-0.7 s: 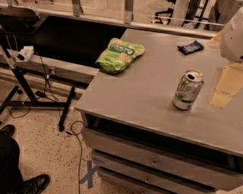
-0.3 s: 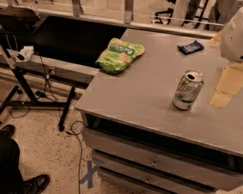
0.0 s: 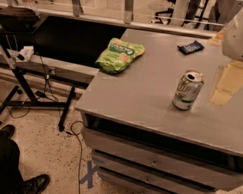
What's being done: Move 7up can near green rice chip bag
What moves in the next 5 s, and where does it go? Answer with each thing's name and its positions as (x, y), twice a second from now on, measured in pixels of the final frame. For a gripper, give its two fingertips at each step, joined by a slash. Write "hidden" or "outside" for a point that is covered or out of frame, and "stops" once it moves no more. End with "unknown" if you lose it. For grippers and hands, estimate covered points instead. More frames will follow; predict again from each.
7up can: (188, 90) (188, 90) (188, 90) (188, 90) (188, 90) (185, 91) (179, 88) (174, 80) (171, 69) (162, 58) (148, 52)
robot gripper: (213, 106)/(209, 42) (210, 99)/(214, 44) (206, 94)/(217, 50) (199, 102)/(212, 63) (188, 107)/(202, 73) (176, 105)/(189, 80) (169, 96)/(180, 78) (164, 87)/(175, 70) (161, 76)/(172, 59) (153, 66)/(163, 48) (139, 59)/(148, 44)

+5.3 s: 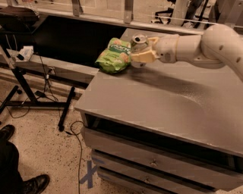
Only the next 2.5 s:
robot gripper: (131, 57)/(140, 42) (128, 57)/(137, 43) (127, 57)/(136, 44) (126, 60)/(137, 44) (125, 67)/(140, 42) (136, 70)/(158, 42)

